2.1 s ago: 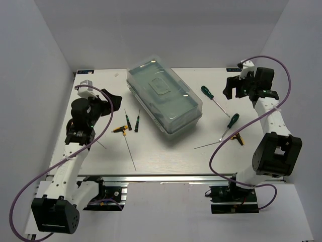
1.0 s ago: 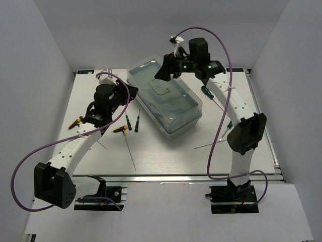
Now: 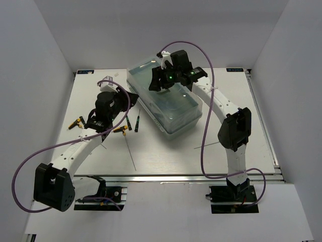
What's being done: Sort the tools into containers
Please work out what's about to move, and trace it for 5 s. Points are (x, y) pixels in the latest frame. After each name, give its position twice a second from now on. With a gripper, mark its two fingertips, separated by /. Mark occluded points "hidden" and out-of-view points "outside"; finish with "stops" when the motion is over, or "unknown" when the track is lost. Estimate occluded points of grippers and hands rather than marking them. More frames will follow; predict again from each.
green toolbox with clear lid: (164, 97) (164, 97) (162, 101) (162, 101) (162, 101) (163, 99) (164, 93) (160, 86) (158, 86) (156, 87) (156, 88)
robot's left gripper: (134, 97)/(138, 95) (143, 100)/(146, 99) (142, 95)/(148, 92) (147, 86)/(153, 81) (152, 84)/(156, 80) (155, 84)/(156, 82) (154, 76)/(154, 76) (145, 68)/(145, 67) (144, 66)/(144, 65) (141, 68)/(141, 67) (141, 71)/(141, 70)
robot's right gripper: (149, 89)/(157, 86) (149, 91)/(155, 88) (150, 90)/(154, 89) (151, 89)/(154, 89) (151, 89)/(155, 88) (180, 78)/(188, 76) (192, 88)/(202, 87) (191, 89)/(199, 91) (182, 94)/(189, 96) (181, 102)/(190, 103) (177, 110)/(185, 110)

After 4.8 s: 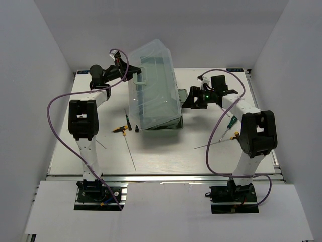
green toolbox with clear lid: (155, 87) (157, 88) (163, 84) (165, 83) (164, 85) (161, 88) (161, 86) (165, 84) (168, 84) stops
robot's left gripper: (141, 70)/(141, 69) (140, 72)/(140, 71) (140, 69)/(140, 68) (128, 79)/(128, 78) (127, 82)/(127, 82) (123, 91)/(123, 91) (125, 93)/(125, 92) (122, 88)/(121, 83) (120, 83)/(118, 78) (113, 91)/(115, 85) (114, 113)/(116, 111)
robot's right gripper: (182, 107)/(190, 108) (177, 111)/(181, 110) (190, 102)/(190, 102) (200, 96)/(200, 96) (201, 96)/(201, 96) (201, 96)/(201, 96) (203, 96)/(203, 96) (205, 96)/(205, 96) (208, 97)/(208, 97) (202, 98)/(214, 100) (206, 96)/(210, 93)

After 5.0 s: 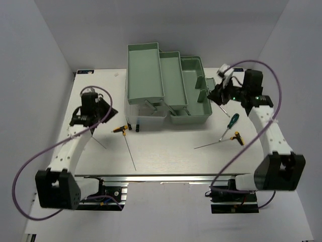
small black-green screwdriver: (128, 121) (128, 121) (128, 121) hidden (128, 121) hidden hidden hidden (128, 124) (119, 113) (128, 85)
robot's left gripper: (114, 114)/(116, 111) (104, 127)/(110, 123) (95, 136)/(101, 131) (101, 141)/(105, 139) (119, 138)/(123, 134) (129, 130)/(133, 127) (126, 129)/(131, 126) (127, 126)/(132, 123) (127, 126)/(129, 125) (123, 121)/(124, 120) (120, 82)/(121, 81)
robot's right gripper: (206, 97)/(209, 93) (152, 151)/(156, 142) (130, 137)/(138, 133) (139, 145)/(139, 145) (162, 134)/(164, 129) (175, 125)/(177, 122) (179, 121)/(181, 119) (179, 120)/(182, 118) (180, 120)/(182, 118) (179, 121)/(183, 117) (178, 121)/(180, 119)

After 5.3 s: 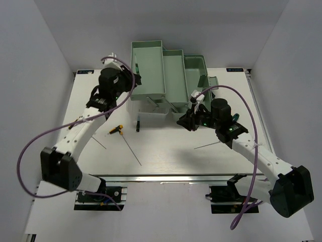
small black-green screwdriver: (137, 67) (146, 85) (140, 84) (136, 83) (135, 83) (135, 83) (134, 84) hidden hidden (134, 84) (134, 84)
small black-green screwdriver: (138, 123) (138, 123) (138, 123) hidden hidden hidden (128, 105) (140, 85) (140, 81) (136, 84) (136, 84)
robot's left gripper: (137, 77)/(139, 76) (130, 83)/(131, 82) (127, 124)/(132, 122) (136, 127)/(141, 125) (134, 129)/(140, 128) (137, 129)/(139, 129) (127, 124)/(129, 123) (136, 86)/(138, 85) (131, 80)/(138, 77) (87, 118)/(93, 112) (82, 126)/(89, 121)
robot's right gripper: (177, 121)/(179, 119) (181, 119)/(186, 114) (189, 115)/(195, 111) (189, 116)/(195, 112) (188, 117)/(194, 113) (188, 117)/(194, 113) (188, 117)/(193, 113) (187, 118)/(192, 114) (186, 120)/(193, 112) (186, 120)/(189, 116) (185, 123)/(189, 116)

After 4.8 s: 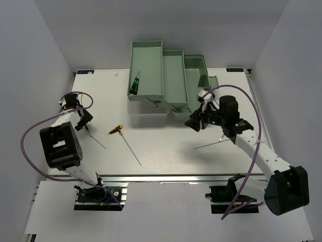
small black-green screwdriver: (85, 125) (88, 126) (95, 109) (111, 76) (145, 79) (147, 78) stops
yellow-black T-handle hex key: (124, 139) (124, 139) (124, 139) (124, 139) (124, 139) (124, 139) (126, 138) (130, 135) (131, 134) (131, 134) (134, 139)
robot's left gripper: (82, 127)/(89, 121) (84, 123)/(88, 120) (91, 118)/(92, 117) (113, 59)/(114, 58) (142, 72)/(146, 70) (120, 61)/(131, 56) (83, 102)/(98, 94) (83, 116)/(97, 107) (85, 121)/(99, 113) (85, 125)/(99, 115) (84, 135)/(98, 123)
robot's right gripper: (185, 123)/(189, 116) (184, 121)/(189, 115) (183, 118)/(188, 112) (183, 117)/(183, 117) (167, 130)/(168, 124) (135, 141)/(140, 132) (115, 141)/(122, 134) (124, 142)/(129, 136) (121, 135)/(127, 126) (120, 134)/(124, 127) (121, 132)/(121, 132)

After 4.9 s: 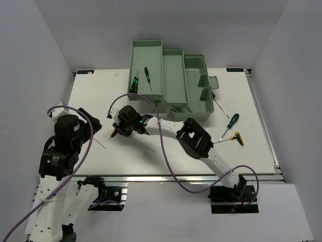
yellow-black T-handle hex key: (130, 137) (149, 148) (170, 111) (177, 91) (173, 84) (171, 80) stops
yellow-black T-handle hex key: (85, 131) (85, 131) (85, 131) (85, 131) (85, 131) (85, 131) (85, 131) (84, 132) (88, 131) (104, 114) (150, 52)
robot's left gripper: (83, 130)/(97, 120) (93, 133)/(106, 121) (84, 132)/(95, 121) (75, 132)/(88, 121) (67, 132)/(80, 121) (73, 134)/(83, 126) (75, 130)/(82, 124) (75, 127)/(77, 125) (83, 129)/(84, 128) (97, 104)/(98, 104) (151, 42)/(152, 41)
robot's right gripper: (120, 133)/(121, 132) (140, 146)/(140, 145) (159, 120)/(160, 119) (182, 48)/(183, 48) (169, 63)/(174, 65) (185, 65)/(192, 64) (191, 75)/(195, 72) (194, 75)/(199, 72) (195, 77)/(200, 75) (198, 80)/(203, 77) (212, 87)/(212, 87)

